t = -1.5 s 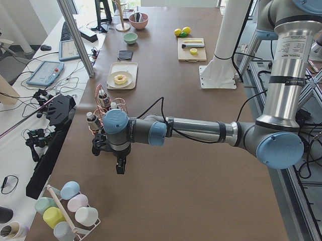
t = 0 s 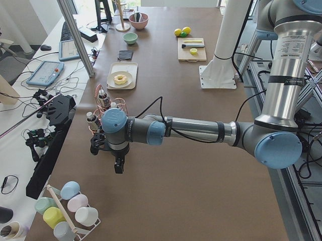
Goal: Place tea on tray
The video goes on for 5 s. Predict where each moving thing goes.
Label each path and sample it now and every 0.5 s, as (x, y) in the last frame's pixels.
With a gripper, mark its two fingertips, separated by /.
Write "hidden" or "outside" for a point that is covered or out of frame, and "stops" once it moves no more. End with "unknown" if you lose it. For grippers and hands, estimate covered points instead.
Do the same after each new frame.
robot's left gripper: (121, 170)/(124, 152) (121, 171)/(124, 152) (121, 171)/(124, 152) (121, 171)/(124, 153) (121, 171)/(124, 153) (122, 171)/(124, 153) (121, 169)/(124, 151) (119, 147)/(124, 131) (123, 118)/(129, 105) (120, 102)/(127, 91) (118, 96)/(122, 84)

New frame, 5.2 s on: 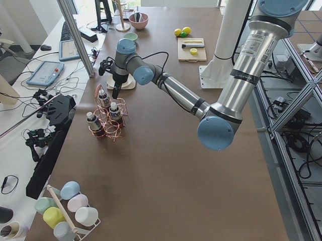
tea bottle with white cap: (116, 115) (116, 115) (116, 115) (116, 115) (116, 115) (116, 114) (115, 113) (114, 110) (112, 104) (119, 97) (129, 90)
robot's left gripper: (115, 99)/(119, 87) (111, 107)/(116, 95) (111, 109)/(115, 98) (110, 112)/(114, 101) (110, 111)/(114, 102) (111, 109)/(114, 103) (111, 108)/(113, 104) (108, 103)/(110, 99) (107, 94)/(109, 89) (108, 86)/(110, 82) (118, 82)/(120, 78)

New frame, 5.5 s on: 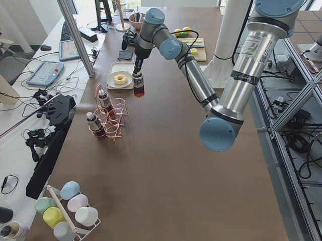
tea bottle with white cap: (138, 84) (145, 74) (151, 67) (156, 64) (161, 62) (163, 64) (165, 66) stops
robot's left gripper: (134, 74)/(135, 70) (142, 63)/(143, 59) (148, 56)/(148, 53) (154, 51)/(155, 48) (160, 53)/(160, 50) (162, 54)/(162, 52) (164, 56)/(164, 54) (163, 57)/(164, 54) (163, 57)/(164, 54) (162, 57)/(163, 49) (152, 57)/(154, 49)

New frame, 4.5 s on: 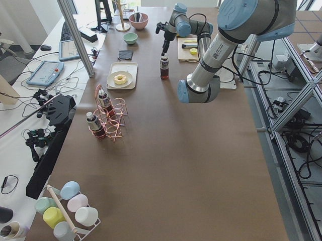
robot's left gripper: (162, 56)/(163, 49) (151, 57)/(153, 50) (141, 70)/(143, 62) (132, 79)/(134, 70) (131, 97)/(132, 87) (125, 115)/(128, 103) (116, 134)/(121, 119) (115, 153)/(121, 135) (116, 163)/(121, 144) (121, 171)/(124, 152) (134, 176)/(136, 157)
robot's right gripper: (153, 1)/outside (153, 1)/outside (152, 1)/outside (149, 2)/outside (146, 3)/outside (146, 8)/(146, 4) (140, 16)/(140, 12) (139, 23)/(140, 19) (146, 32)/(147, 27) (155, 41)/(156, 35) (159, 45)/(160, 39)

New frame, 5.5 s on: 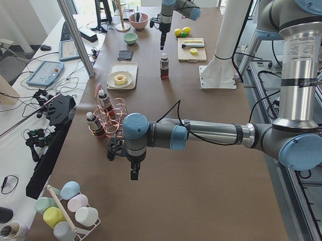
tea bottle with white cap: (165, 67) (165, 67) (165, 67) (165, 67) (165, 67) (165, 67) (163, 66) (156, 62) (144, 54) (134, 52) (126, 53)
robot's left gripper: (135, 176)/(138, 158) (135, 177)/(137, 158) (134, 176)/(137, 158) (134, 176)/(137, 158) (134, 177)/(137, 158) (134, 177)/(136, 158) (134, 177)/(137, 158) (134, 177)/(136, 158) (132, 175)/(135, 157) (129, 173)/(132, 155) (127, 174)/(130, 155)
robot's right gripper: (161, 51)/(162, 45) (162, 55)/(163, 48) (164, 57)/(164, 51) (164, 58)/(164, 52) (164, 58)/(164, 53) (164, 59)/(165, 55) (164, 59)/(164, 56) (158, 53)/(158, 51) (147, 45)/(147, 42) (129, 39)/(130, 36) (121, 43)/(121, 40)

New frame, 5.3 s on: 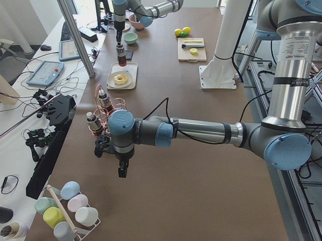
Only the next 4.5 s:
robot's right gripper: (119, 46)/(120, 43) (120, 48)/(121, 46) (121, 49)/(121, 46) (120, 47)/(122, 41) (125, 37)/(127, 31) (138, 27)/(139, 21) (144, 21)/(144, 15) (151, 10)/(150, 4) (154, 8)/(153, 3) (155, 6)/(154, 2)

